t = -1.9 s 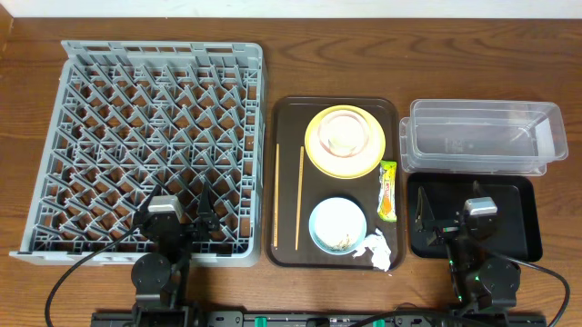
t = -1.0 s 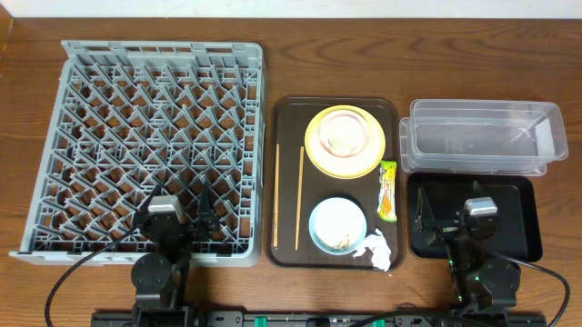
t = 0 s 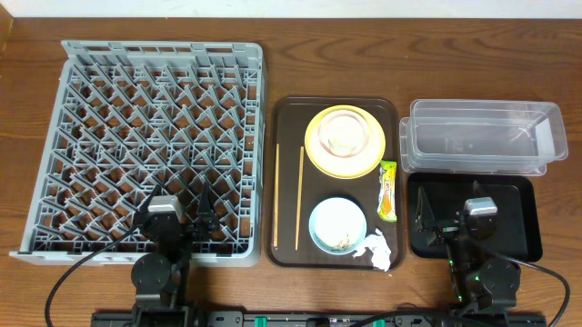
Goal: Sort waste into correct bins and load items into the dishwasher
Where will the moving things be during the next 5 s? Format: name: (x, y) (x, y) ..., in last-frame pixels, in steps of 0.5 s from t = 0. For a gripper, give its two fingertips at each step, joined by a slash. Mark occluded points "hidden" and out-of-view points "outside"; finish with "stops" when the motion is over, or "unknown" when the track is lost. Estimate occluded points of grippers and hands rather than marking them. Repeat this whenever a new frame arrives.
left gripper: (157, 186)/(206, 184) (157, 186)/(206, 184) (157, 186)/(206, 184) (133, 185)/(199, 181) (151, 186)/(217, 183) (181, 188)/(242, 188) (237, 199)/(287, 199) (280, 194)/(320, 194) (285, 195)/(322, 195) (281, 197)/(318, 197) (277, 200)/(314, 200)

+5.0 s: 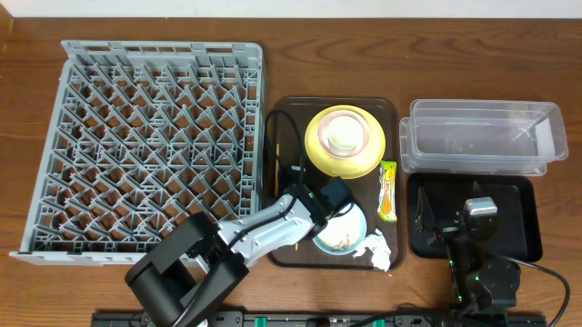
wooden chopstick: (276, 195) (280, 193) (288, 193) (292, 193) (292, 193) (292, 193) (291, 193) (290, 193) (275, 168) (240, 156) (235, 162)
left gripper: (277, 200)/(314, 200) (280, 200)/(312, 200) (287, 198)/(310, 198) (288, 194)/(302, 194) (288, 192)/(296, 192) (288, 192)/(295, 192) (288, 192)/(295, 192) (288, 193)/(294, 193) (272, 173)/(278, 173) (236, 160)/(242, 160) (226, 163)/(238, 163)

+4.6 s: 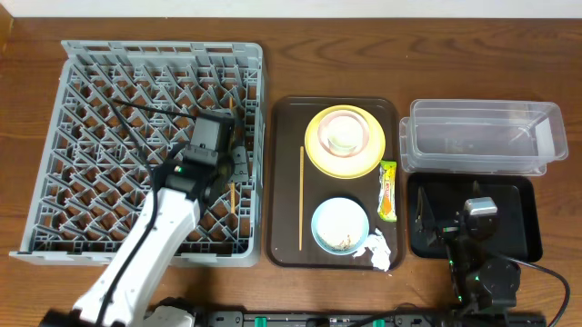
wooden chopstick: (232, 155) (236, 164) (240, 173) (242, 176) (242, 176) (242, 176) (242, 176) hidden (242, 176) stops
wooden chopstick: (301, 198) (301, 198) (301, 198) (301, 198) (301, 198) (301, 198) (290, 192) (261, 170) (244, 167) hidden hidden
left gripper: (228, 158)/(235, 158) (226, 164)/(238, 164) (224, 170)/(242, 170) (253, 177)/(273, 177) (288, 183)/(306, 183) (295, 186)/(306, 186) (288, 183)/(295, 183) (259, 170)/(265, 170) (241, 165)/(248, 165) (239, 165)/(249, 165) (238, 165)/(254, 165)

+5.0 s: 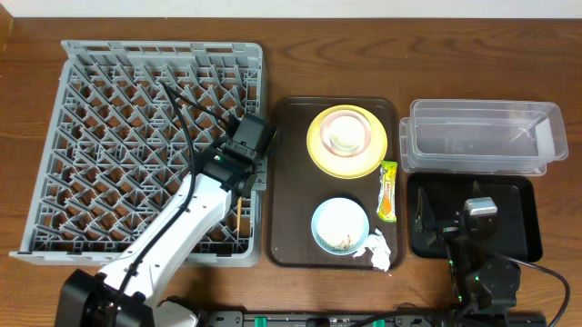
left gripper: (238, 165)/(254, 165) (256, 176)/(274, 176) (274, 187)/(293, 187) (281, 187)/(301, 187) (263, 184)/(284, 183) (233, 181)/(256, 177) (227, 180)/(250, 176) stops
right gripper: (421, 187)/(476, 182) (421, 187)/(476, 182) (421, 187)/(476, 182) (421, 187)/(476, 182) (416, 191)/(469, 183) (409, 197)/(460, 186) (419, 193)/(472, 190) (433, 193)/(487, 196) (404, 220)/(451, 222) (378, 241)/(416, 243) (368, 244)/(405, 246)

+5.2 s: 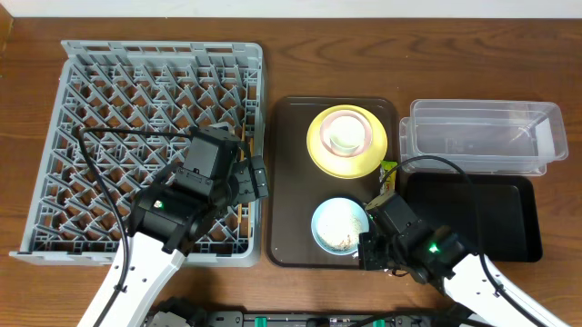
light blue bowl with food scraps: (340, 226) (339, 221) (338, 213) (337, 202) stops
crumpled white napkin: (374, 249) hidden hidden (374, 249) (373, 249) (372, 248) (397, 183) hidden hidden hidden (466, 147)
right gripper: (364, 243)/(400, 245) (348, 241)/(380, 237) (346, 237)/(377, 231) (365, 231)/(400, 228) (372, 236)/(403, 236) (369, 246)/(387, 248) (397, 186)/(408, 187) (450, 145)/(460, 148) (440, 154)/(456, 156) (412, 173)/(436, 174) (384, 193)/(416, 193)

